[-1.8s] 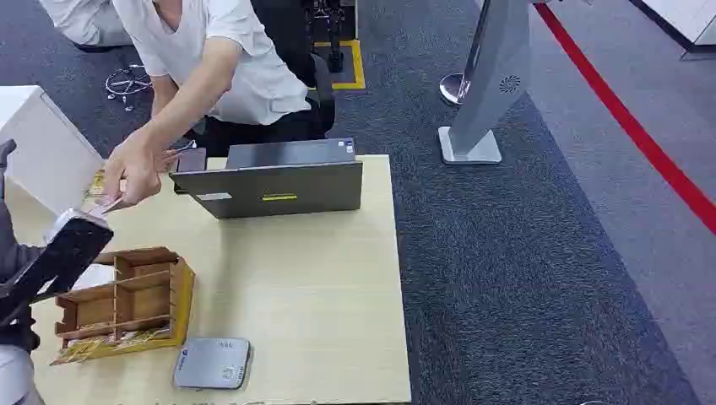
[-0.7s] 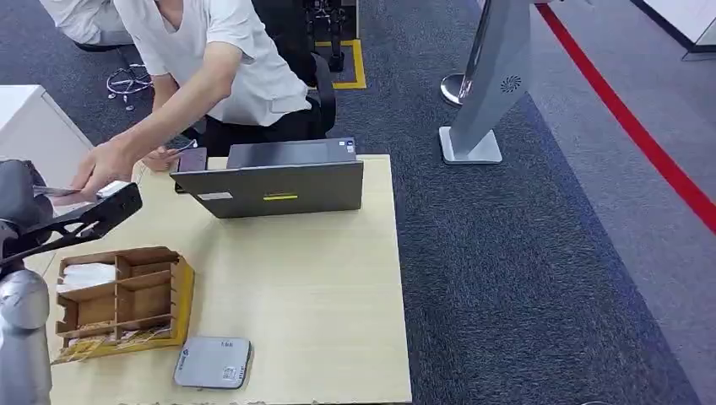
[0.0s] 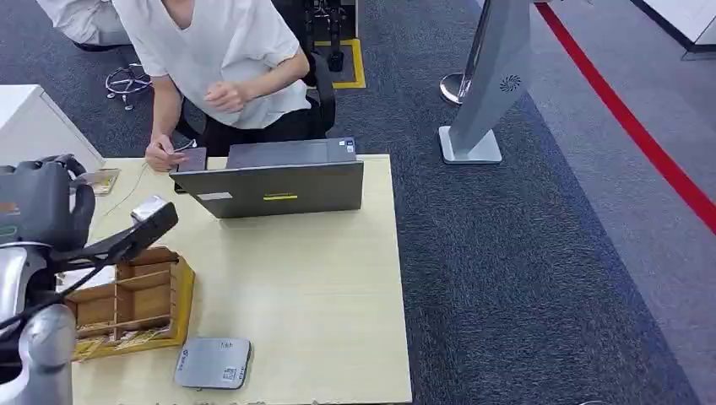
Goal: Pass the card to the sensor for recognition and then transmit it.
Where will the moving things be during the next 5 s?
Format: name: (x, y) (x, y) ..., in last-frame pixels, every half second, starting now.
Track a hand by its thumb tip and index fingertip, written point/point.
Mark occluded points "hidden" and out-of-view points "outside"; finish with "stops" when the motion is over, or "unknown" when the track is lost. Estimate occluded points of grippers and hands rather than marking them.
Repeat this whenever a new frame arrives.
white ID card: (86, 179) (164, 263) (192, 298) (214, 328) (214, 341) (172, 266) (124, 148) hidden (185, 206) (166, 215) (167, 216)
robot hand: (85, 187)/(81, 170) (170, 265)/(169, 249) (189, 299)/(188, 284) (205, 330)/(203, 315) (208, 344)/(207, 327) (178, 270)/(175, 254) (117, 155)/(110, 138) (141, 143)/(133, 80) (198, 219)/(197, 130) (204, 336)/(204, 257) (156, 366)/(144, 288)
human hand on the right: (213, 92)/(205, 100) (276, 141)/(283, 148) (276, 141)/(282, 148) (275, 141)/(281, 148) (276, 141)/(282, 148) (200, 101)/(199, 115) (133, 122)/(122, 119) (132, 116)/(127, 120) (183, 181)/(177, 192) (173, 196)/(166, 201) (211, 96)/(207, 111)

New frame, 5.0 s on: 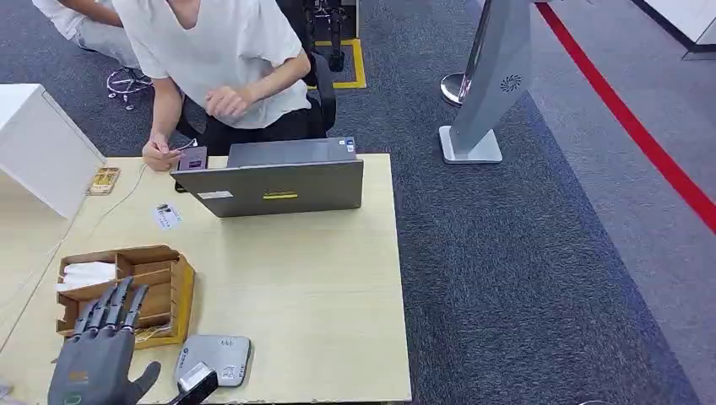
yellow card: (141, 338) (141, 338) (141, 338) (141, 338) (141, 338) (141, 338) (143, 337) (144, 332) (147, 323) (136, 231) (173, 187)
robot hand: (156, 366)/(144, 288) (135, 363)/(116, 288) (132, 356)/(110, 283) (149, 355)/(128, 282) (152, 355)/(131, 283) (152, 355)/(131, 285) (143, 349)/(131, 306) (134, 341)/(130, 321) (133, 332)/(128, 313) (122, 239)/(118, 220) (110, 238)/(90, 201)
human hand on the right: (211, 96)/(207, 111) (252, 124)/(254, 134) (275, 141)/(281, 148) (276, 141)/(282, 148) (276, 141)/(282, 148) (276, 141)/(282, 148) (276, 141)/(282, 148) (258, 135)/(267, 144) (185, 115)/(188, 135) (131, 145)/(153, 170) (166, 148)/(184, 168)

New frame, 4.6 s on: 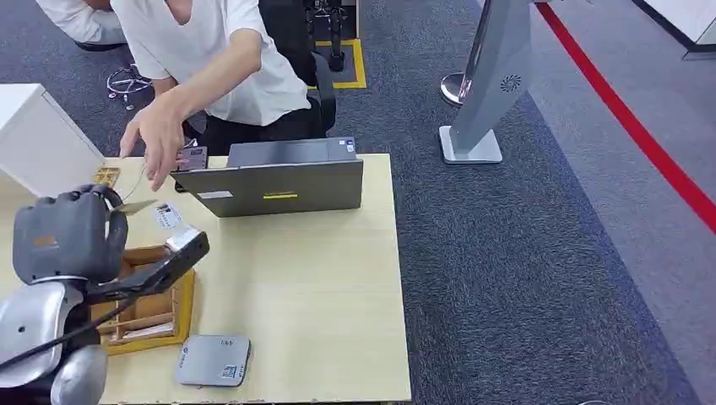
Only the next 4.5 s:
yellow card: (133, 208) (183, 181) (232, 155) (273, 133) (277, 135) (281, 137) stops
robot hand: (119, 216)/(115, 198) (108, 243)/(84, 201) (97, 270)/(52, 204) (88, 292)/(27, 207) outside outside outside outside outside outside
human hand on the right: (123, 154)/(150, 179) (177, 146)/(192, 165) (230, 138)/(235, 151) (274, 131)/(269, 140) (277, 133)/(270, 140) (280, 135)/(271, 140) stops

